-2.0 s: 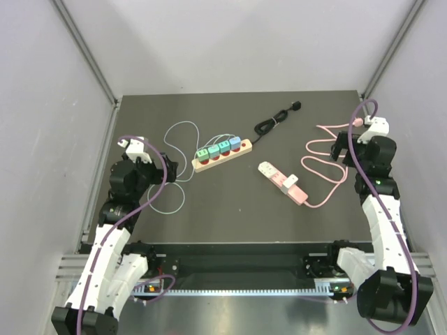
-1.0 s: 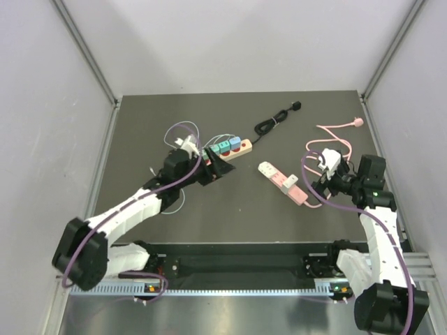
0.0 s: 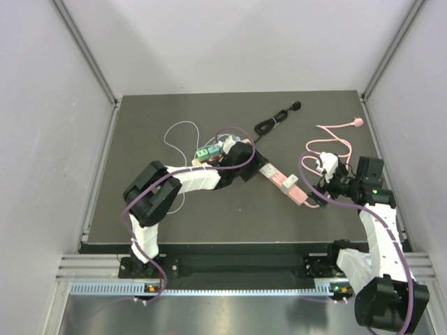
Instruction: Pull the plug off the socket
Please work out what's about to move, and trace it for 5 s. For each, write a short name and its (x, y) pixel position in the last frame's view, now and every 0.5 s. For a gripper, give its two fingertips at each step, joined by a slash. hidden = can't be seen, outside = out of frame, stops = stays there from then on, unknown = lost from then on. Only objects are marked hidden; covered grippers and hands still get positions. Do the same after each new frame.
pink power strip: (284, 184) (284, 184) (284, 184) (288, 181) (285, 180) (287, 178) (288, 176) (287, 175) (300, 172) (298, 173) (296, 175)
white square plug adapter: (267, 169) (268, 169) (270, 168) (275, 166) (272, 163) (274, 160) (276, 158) (274, 158) (266, 150) (223, 144) (154, 138)
white charger block: (289, 184) (289, 183) (290, 183) (292, 183) (285, 184) (282, 187) (281, 187) (280, 187) (291, 179) (291, 182) (291, 185)
robot's left gripper: (257, 171)/(268, 161) (262, 171)/(271, 162) (267, 167)/(271, 163) (272, 164)/(275, 161) (271, 161)/(274, 159) (275, 156)/(277, 156) (276, 155)/(279, 154) (273, 154)/(275, 154) (265, 148)/(267, 148) (215, 136)/(218, 135) (149, 136)/(151, 133)
robot's right gripper: (308, 193)/(321, 173) (308, 193)/(322, 173) (308, 194)/(321, 174) (307, 198)/(318, 177) (301, 188)/(310, 170) (291, 175)/(299, 166) (278, 173)/(288, 166) (277, 171)/(279, 170) (293, 167)/(296, 166) (290, 169)/(292, 168) (288, 171)/(290, 170)

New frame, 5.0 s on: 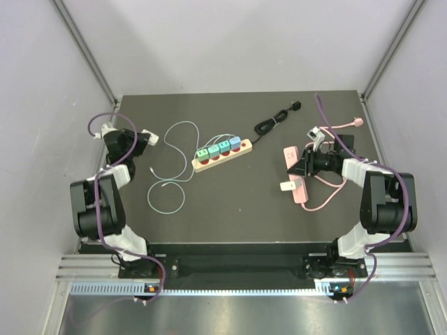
robot's left gripper: (147, 138)/(149, 135) (139, 136)/(140, 133) (138, 141)/(142, 129) (129, 136)/(137, 122) (192, 138)/(206, 136) (254, 166)/(263, 183) (280, 177)/(284, 199) (286, 170)/(290, 190) (292, 176)/(293, 184) (291, 178)/(293, 185) (286, 182)/(288, 190)

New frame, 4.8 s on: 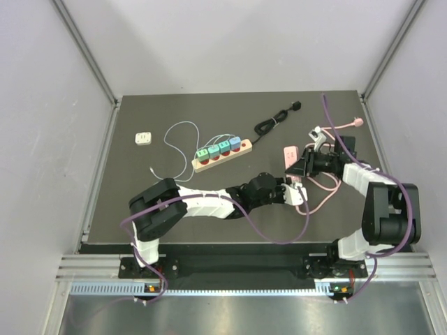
pink power strip: (293, 175) (304, 171) (299, 174) (290, 180) stops
white charger block: (288, 184) (287, 181) hidden (186, 133) (158, 132) (149, 144) (143, 148) stops
robot's left gripper: (286, 181)/(288, 189) (287, 183)/(289, 191) (258, 167)/(262, 174) (192, 137)/(199, 139) (157, 136)/(163, 134) (148, 149)/(153, 145) (140, 150)/(144, 145) (139, 151)/(144, 145) (133, 154)/(145, 141) (137, 144)/(150, 132) (176, 132)/(191, 132)
robot's right gripper: (287, 171)/(289, 171) (297, 166)/(300, 166) (292, 170)/(294, 170) (281, 176)/(288, 175) (286, 170)/(298, 166) (297, 157)/(311, 145) (299, 157)/(313, 145) stops

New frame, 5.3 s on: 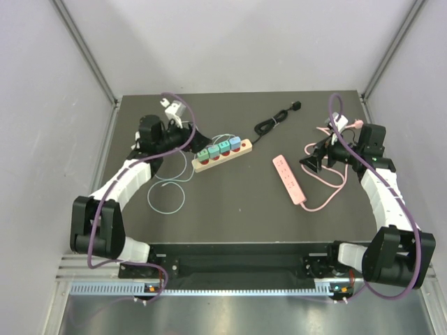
robot's left gripper: (199, 136)/(212, 140) (215, 143)/(226, 149) (206, 153)/(220, 159) (203, 150)/(217, 157) (199, 155)/(213, 161) (198, 162)/(213, 166) (193, 169)/(210, 172) (194, 154)/(211, 160) (199, 154)/(212, 161) (200, 156)/(207, 160) (206, 163)/(212, 165)

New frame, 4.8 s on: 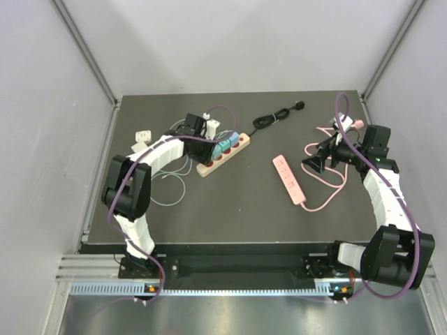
cream power strip with red sockets: (223, 155) (231, 163) (239, 166) (244, 165) (245, 164) (243, 163) (243, 163) (243, 160) (244, 159) (252, 158) (254, 157)
green charger plug: hidden (217, 167) (225, 174) (232, 175) (236, 176) (237, 178) (237, 178) (237, 176) (237, 175) (237, 171) (205, 166)
grey-teal charger plug: (217, 151) (223, 159) (230, 164) (235, 165) (236, 165) (236, 167) (235, 167) hidden (238, 163) (245, 161) (247, 161)
teal charger plug: (225, 145) (229, 151) (234, 154) (237, 155) (236, 155) (234, 156) (233, 156) hidden (236, 152) (243, 151) (244, 150)
blue charger plug: (233, 138) (235, 143) (239, 145) (240, 146) (238, 145) (233, 146) (232, 146) (231, 143) (233, 142) (241, 141) (243, 140)
robot's left gripper: (203, 160)/(209, 163) (213, 172)/(219, 172) (223, 177)/(229, 177) (231, 179)/(237, 177) (234, 180)/(239, 178) (235, 181)/(241, 179) (235, 181)/(240, 178) (236, 179)/(242, 177) (238, 179)/(244, 177) (237, 174)/(242, 173) (203, 171)/(208, 169)
robot's right gripper: (303, 160)/(316, 147) (293, 166)/(302, 157) (252, 182)/(261, 178) (235, 185)/(246, 187) (241, 187)/(243, 188) (243, 187)/(246, 188) (244, 186)/(247, 187) (245, 184)/(249, 185) (247, 183)/(250, 184) (255, 179)/(258, 180) (256, 179)/(259, 180)

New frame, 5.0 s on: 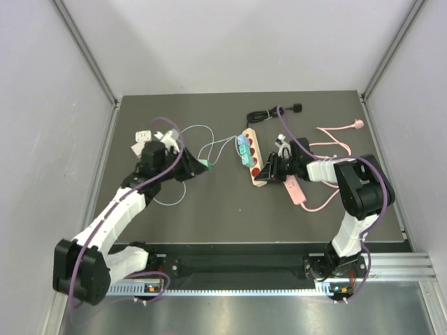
cream power strip with red sockets: (254, 157) (254, 157) (254, 157) (254, 157) (254, 157) (253, 158) (253, 158) (253, 158) (253, 158) (255, 163) (256, 166)
green charger plug: (203, 165) (153, 158) (144, 166) (140, 162) hidden (140, 161) stops
grey-teal charger plug: (247, 161) (247, 161) (247, 161) (247, 161) (247, 161) (247, 161) (247, 161) (247, 162) (247, 162) (248, 168) (248, 171)
teal charger plug: (244, 150) (244, 150) (244, 150) (244, 150) (244, 150) (243, 150) (243, 151) hidden hidden (247, 159) (247, 160)
blue charger plug: (243, 140) (243, 140) (243, 140) (243, 140) (242, 141) (241, 141) (241, 141) (241, 141) (241, 141) (244, 147) (246, 149)
robot's left gripper: (203, 171)/(208, 169) (155, 162)/(158, 157) (144, 166)/(146, 161) (135, 167)/(143, 153) (149, 158)/(159, 146) (211, 164)/(222, 159) (236, 166)/(249, 162) (240, 162)/(253, 158) (245, 160)/(250, 158) (246, 165)/(251, 163) (247, 168)/(253, 166)

